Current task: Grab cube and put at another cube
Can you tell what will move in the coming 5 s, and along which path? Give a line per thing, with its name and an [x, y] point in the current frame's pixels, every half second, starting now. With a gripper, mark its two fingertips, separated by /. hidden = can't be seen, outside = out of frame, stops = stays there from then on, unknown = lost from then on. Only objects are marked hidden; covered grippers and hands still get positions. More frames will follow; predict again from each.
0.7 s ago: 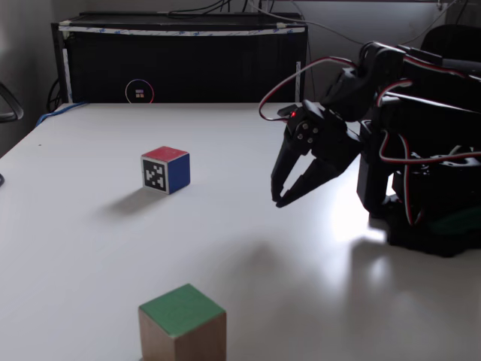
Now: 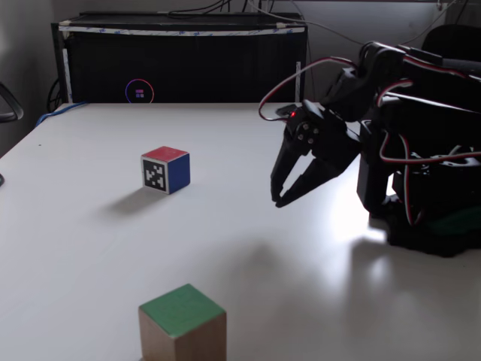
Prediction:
wooden cube with green top: [183, 337] [183, 337] [183, 337] [183, 337] [184, 335] [185, 333] [174, 286] [167, 166] [182, 116] [180, 121] [166, 130]
gripper: [277, 206]/[277, 205] [261, 175]/[217, 157] [239, 208]/[172, 206] [224, 275]/[132, 296] [212, 310]/[109, 346] [206, 330]/outside [198, 315]/[148, 330] [176, 152]/[137, 145] [206, 126]/[178, 118] [196, 131]/[168, 122] [184, 144]/[155, 136]

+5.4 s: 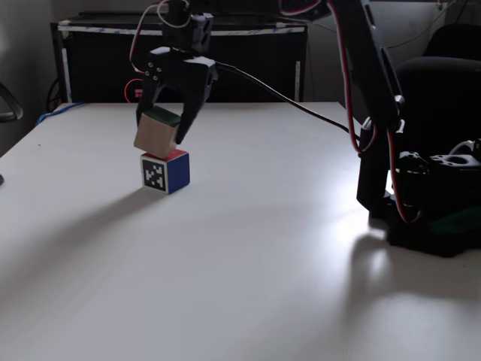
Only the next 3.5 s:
gripper: [176, 147]/[147, 139] [180, 149]/[137, 141] [183, 135]/[122, 124] [213, 154]/[174, 132] [252, 206]/[252, 206] [278, 217]/[278, 217] [280, 210]/[280, 210] [280, 210]/[280, 210]

